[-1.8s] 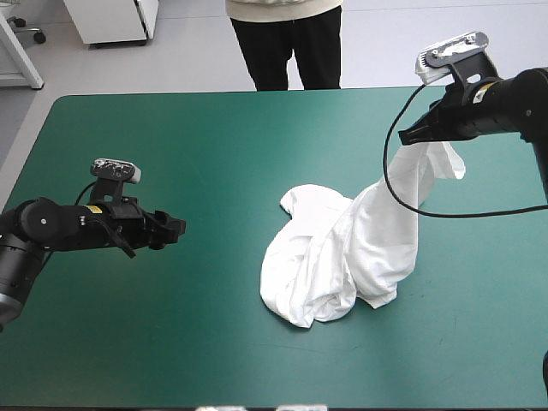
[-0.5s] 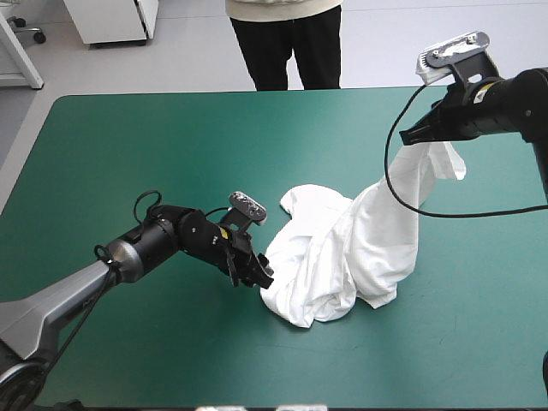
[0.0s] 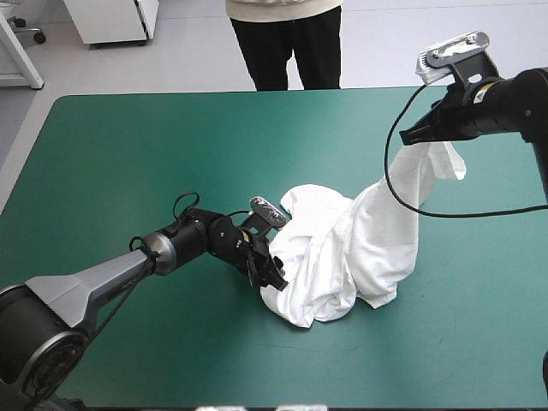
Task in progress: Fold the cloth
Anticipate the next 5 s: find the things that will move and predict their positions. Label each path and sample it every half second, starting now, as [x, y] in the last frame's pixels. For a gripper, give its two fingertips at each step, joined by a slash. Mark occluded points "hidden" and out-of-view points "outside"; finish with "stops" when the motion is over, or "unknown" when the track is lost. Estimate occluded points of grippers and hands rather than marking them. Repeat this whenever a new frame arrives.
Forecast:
white T-shirt: [353, 243] [354, 243] [313, 216] [274, 173] [246, 128] [259, 208] [267, 254] [264, 242] [263, 232] stops
left gripper: [277, 265]/[268, 283] [273, 271]/[271, 277] [228, 199]/[226, 204] [167, 108]/[166, 114] [97, 23]/[95, 30] [118, 123]/[116, 129] [153, 182]/[151, 187] [185, 161]/[183, 165] [200, 146]/[196, 152] [197, 131]/[190, 146] [174, 165]/[166, 185]
right gripper: [425, 134]/[426, 139] [425, 134]/[426, 139] [415, 138]/[416, 143] [423, 117]/[425, 122] [456, 74]/[458, 80] [457, 151]/[459, 157] [434, 201]/[435, 207] [398, 188]/[399, 193] [388, 172]/[391, 179] [388, 145]/[393, 161] [400, 152]/[406, 172]

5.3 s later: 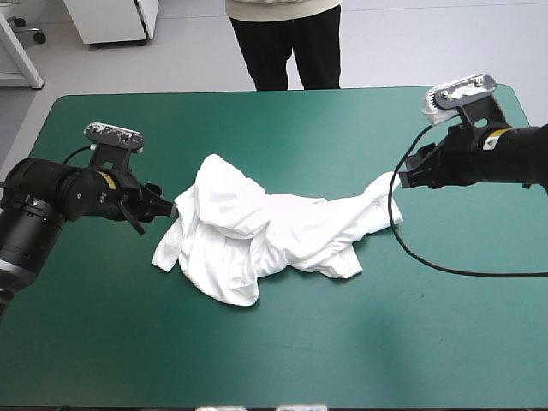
white T-shirt: [265, 230] [265, 230] [265, 230] [265, 230] [265, 230] [265, 230] [265, 230] [271, 222] [277, 167] [278, 192] [278, 255]
left gripper: [159, 193]/[151, 214] [161, 248]/[154, 268] [167, 244]/[158, 262] [166, 249]/[162, 258] [166, 252]/[164, 256] [166, 252]/[164, 256] [166, 254]/[163, 258] [135, 184]/[133, 189] [36, 62]/[34, 69] outside outside
right gripper: [408, 161]/[414, 182] [412, 174]/[418, 196] [406, 188]/[412, 209] [406, 188]/[412, 209] [407, 189]/[413, 208] [392, 206]/[399, 224] [389, 218]/[393, 227] [413, 183]/[415, 188] [492, 81]/[494, 87] outside outside

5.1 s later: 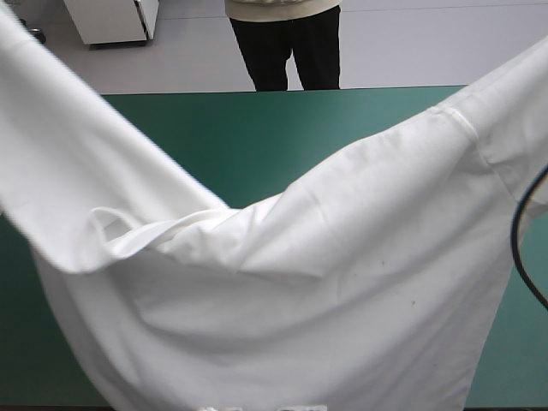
white T-shirt: [278, 261] [299, 247] [304, 231] stops
left gripper: outside [108, 54]/[106, 60] [184, 108]/[182, 113] [203, 121]/[197, 131] [194, 122]/[184, 141] [184, 173]/[176, 194] [193, 239]/[186, 259] [201, 247]/[194, 261] [195, 249]/[193, 255] [195, 253]/[193, 258] [195, 254]/[193, 259]
right gripper: outside outside [402, 106]/[404, 111] [401, 106]/[405, 118] [418, 93]/[424, 115] [439, 129]/[445, 154] [443, 187]/[449, 214] [440, 197]/[446, 223] [439, 221]/[445, 247] [425, 279]/[431, 303] [407, 310]/[414, 332]

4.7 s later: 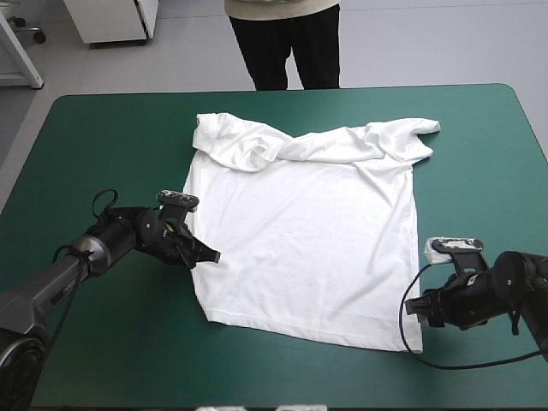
white T-shirt: [306, 229] [306, 229] [306, 227] [301, 184] [293, 132] [286, 146] [288, 176] [291, 207] [295, 239] [295, 243] [295, 243]
left gripper: [195, 254]/[193, 259] [195, 254]/[193, 260] [196, 253]/[193, 258] [187, 184]/[185, 188] [141, 62]/[139, 67] outside outside outside [214, 99]/[206, 122] [169, 128]/[161, 151] [149, 227]/[141, 251]
right gripper: [420, 301]/[426, 324] [400, 315]/[408, 335] [408, 318]/[411, 323] [406, 209]/[408, 215] [454, 75]/[456, 82] outside outside outside [400, 93]/[406, 114] [421, 113]/[427, 136] [429, 184]/[435, 209]

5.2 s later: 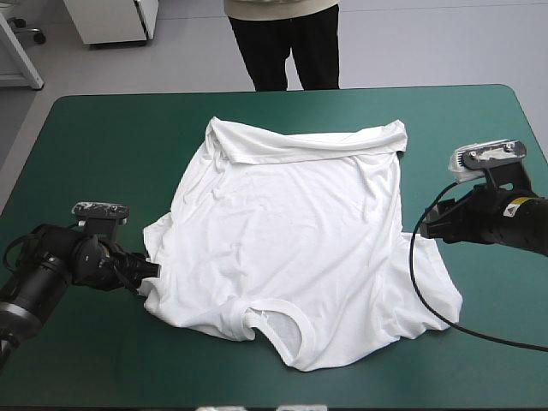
white T-shirt: [295, 243] [295, 243] [295, 243] [295, 243] [295, 243] [295, 243] [297, 239] [301, 171] [277, 175] [294, 225] [305, 238]
left gripper: [146, 264]/[139, 287] [155, 268]/[147, 287] [151, 277]/[148, 283] [145, 277]/[142, 283] [145, 277]/[142, 283] [145, 277]/[142, 282] [146, 258]/[143, 264] [98, 99]/[96, 105] outside [86, 77]/[83, 83] [141, 107]/[139, 112]
right gripper: [430, 211]/[436, 235] [423, 207]/[430, 233] [424, 214]/[431, 239] [438, 252]/[445, 275] [432, 291]/[439, 313] [435, 293]/[439, 301] [444, 268]/[446, 273] [492, 120]/[493, 126] outside [515, 72]/[517, 79] [451, 106]/[453, 112]

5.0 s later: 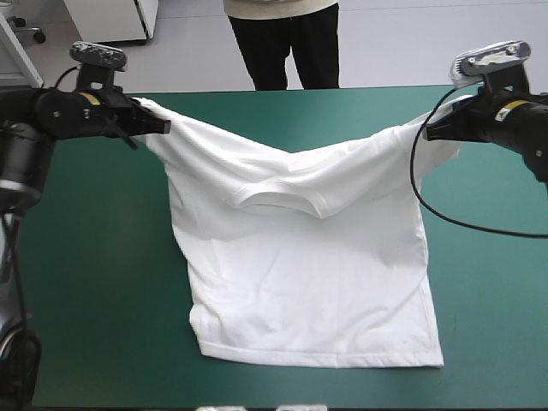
white T-shirt: [305, 238] [309, 228] stops
left gripper: [140, 107]/[138, 112] [176, 107]/[174, 113] [193, 122]/[187, 135] [169, 114]/[163, 133] [149, 116]/[142, 140] [180, 244]/[172, 267] [206, 283]/[197, 303] [208, 284]/[203, 294] stops
right gripper: [452, 106]/[454, 112] [429, 114]/[430, 119] [421, 126]/[425, 137] [440, 107]/[446, 127] [457, 94]/[464, 121] [459, 147]/[465, 177] [458, 163]/[464, 193] [453, 187]/[460, 214] [442, 246]/[449, 272] [429, 288]/[436, 311] [419, 316]/[423, 325]

